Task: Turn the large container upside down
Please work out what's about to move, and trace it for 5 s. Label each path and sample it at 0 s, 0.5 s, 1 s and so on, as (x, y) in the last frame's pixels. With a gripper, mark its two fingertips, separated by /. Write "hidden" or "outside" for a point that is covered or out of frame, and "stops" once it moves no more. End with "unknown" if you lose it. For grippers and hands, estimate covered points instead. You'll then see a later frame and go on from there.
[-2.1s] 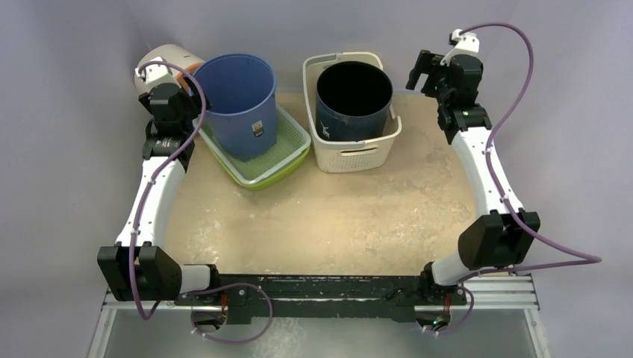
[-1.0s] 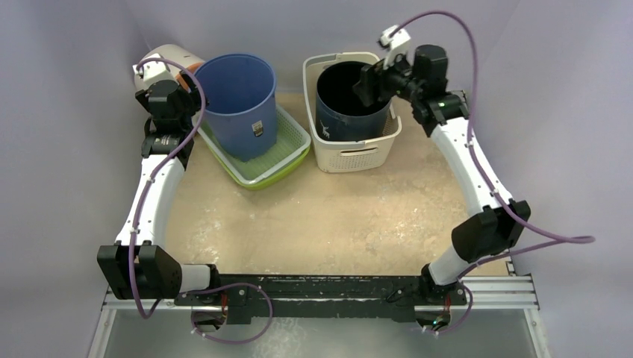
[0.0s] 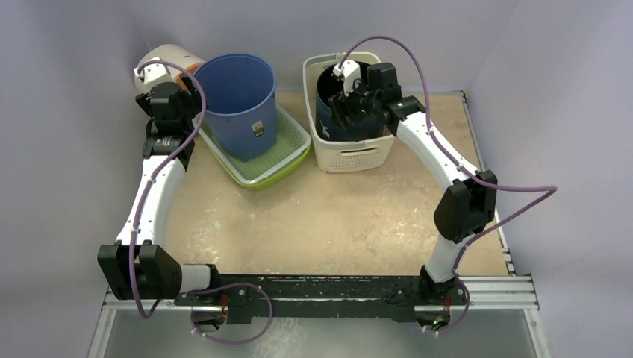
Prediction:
dark navy bin: (353, 105) (356, 103) (358, 100) (368, 88) (394, 65) (402, 76) (403, 74) (386, 72) (373, 72) (373, 74) (403, 64)
cream perforated basket: (351, 114) (353, 114) (356, 114) (360, 114) (369, 114) (373, 113) (373, 114) (370, 114) (367, 115) (361, 115) (361, 115)
robot's left gripper: (167, 105)/(192, 92) (168, 108)/(193, 95) (166, 109)/(191, 96) (164, 108)/(189, 94) (162, 105)/(187, 92) (159, 105)/(185, 92) (158, 106)/(184, 92) (157, 105)/(183, 92) stops
robot's right gripper: (331, 119)/(346, 106) (334, 113)/(334, 113) (334, 106)/(334, 106) (347, 82)/(347, 82) (405, 39)/(405, 39) (434, 58)/(434, 58) (442, 72)/(442, 72) (418, 77)/(418, 77) (406, 70)/(406, 70) (408, 59)/(408, 59) (451, 41)/(451, 41)

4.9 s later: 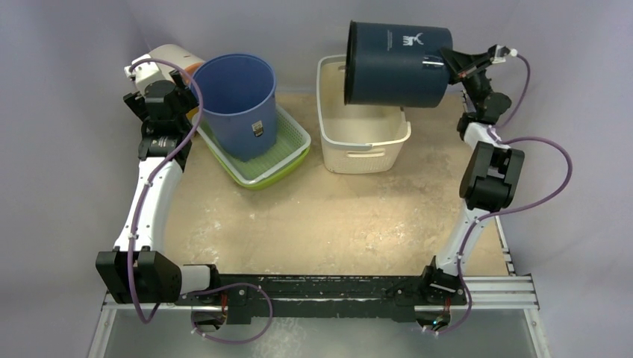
dark navy bin: (398, 64) (426, 63) (426, 71) (410, 78) (397, 83) (389, 87) (395, 95) (393, 93) (396, 93) (404, 102) (404, 102)
cream perforated basket: (361, 115) (361, 115) (361, 115) (341, 116) (326, 118) (319, 119) stops
blue bucket: (236, 105) (236, 105) (236, 105) (233, 109) (231, 113) (226, 118) stops
green nested trays: (254, 142) (254, 142) (254, 142) (248, 148) (244, 153) (239, 157) stops
robot's left gripper: (152, 105)/(178, 91) (153, 103)/(179, 89) (154, 102)/(181, 88) (154, 102)/(181, 88) (154, 102)/(181, 88) (154, 102)/(180, 88) (154, 102)/(180, 88) (156, 101)/(182, 87) (158, 101)/(184, 88) (160, 100)/(185, 87) (167, 94)/(191, 83)
robot's right gripper: (440, 47)/(440, 47) (473, 49)/(473, 49) (473, 68)/(473, 68) (455, 83)/(455, 83) (437, 100)/(435, 102) (421, 117)/(414, 126) (422, 122)/(410, 139) (423, 119)/(415, 133) (425, 122)/(429, 135) (425, 135)/(436, 149) (445, 98)/(466, 108)

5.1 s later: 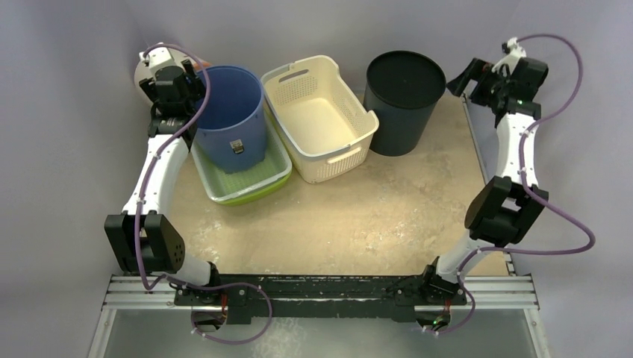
dark navy bin: (404, 102) (404, 102) (404, 102) (425, 95) (450, 86) (457, 84) stops
robot's right gripper: (447, 83)/(470, 92) (374, 51)/(395, 44) (328, 97)/(345, 92) (340, 101)/(363, 96) (391, 93)/(417, 94) (411, 86)/(439, 87) (359, 85)/(386, 78) (358, 66)/(382, 61) (367, 47)/(396, 38) (360, 56)/(390, 45) (305, 128)/(323, 109)

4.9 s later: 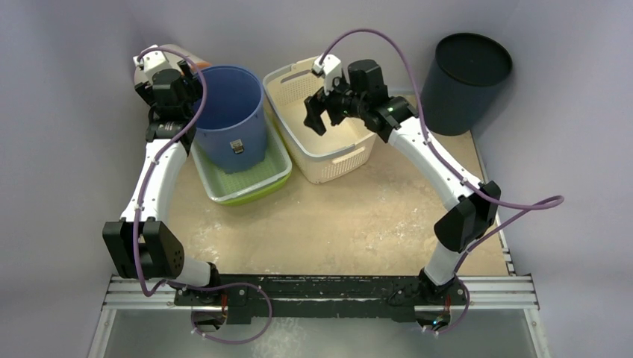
cream perforated basket: (322, 119) (322, 119) (336, 120) (350, 120) (337, 104) (303, 121) (314, 117) (323, 113) stops
blue bucket: (226, 118) (226, 118) (226, 118) (226, 118) (226, 118) (208, 123) (215, 126) stops
robot's right gripper: (306, 121)/(325, 102) (305, 151)/(320, 134) (305, 168)/(317, 154) (312, 155)/(314, 153) (312, 120)/(314, 119) (316, 136)/(316, 134) (340, 137)/(341, 136) (346, 128)/(355, 124) (354, 116)/(367, 109) (351, 92)/(367, 85) (343, 89)/(356, 84)

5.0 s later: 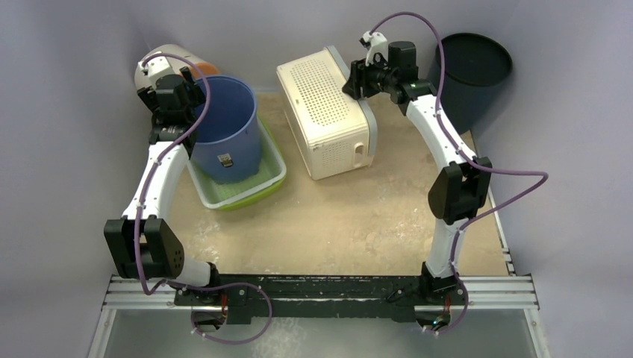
cream perforated basket: (326, 113) (337, 113) (347, 108) (352, 104) (346, 115) (343, 116) (343, 116) (343, 116) (343, 116) (376, 113) (407, 112)
robot's right gripper: (344, 88)/(356, 83) (365, 84)/(369, 83) (376, 83)/(380, 83) (387, 83)/(391, 83) (383, 134)/(383, 134) (388, 139)/(390, 139) (384, 62)/(394, 60) (298, 105)/(305, 100) (282, 119)/(288, 114) (308, 110)/(320, 106) (350, 114)/(363, 110)

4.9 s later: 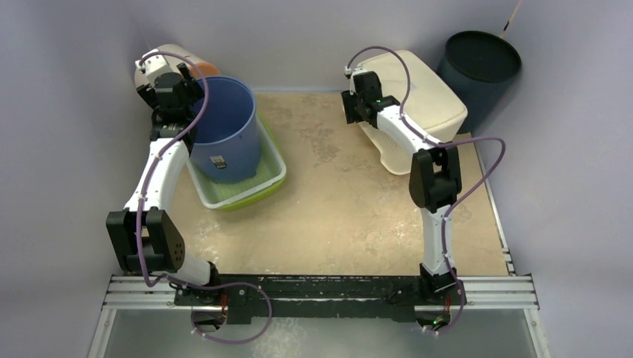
blue bucket: (218, 129) (218, 129) (231, 130) (224, 132) (223, 133) (220, 133) (218, 130) (216, 126) (215, 115) (251, 91) (303, 94)
robot's left gripper: (166, 96)/(189, 83) (167, 96)/(188, 84) (184, 91)/(203, 83) (191, 104)/(210, 96) (232, 87)/(248, 82) (251, 108)/(265, 105) (253, 113)/(263, 111) (255, 110)/(256, 110) (242, 82)/(244, 82) (254, 48)/(256, 48) (297, 53)/(297, 53)
robot's right gripper: (350, 116)/(363, 113) (337, 95)/(351, 89) (314, 105)/(326, 97) (294, 97)/(306, 87) (298, 104)/(312, 94) (343, 88)/(359, 84) (342, 93)/(358, 89) (371, 84)/(387, 82) (389, 83)/(405, 83) (401, 86)/(417, 87) (408, 86)/(424, 87)

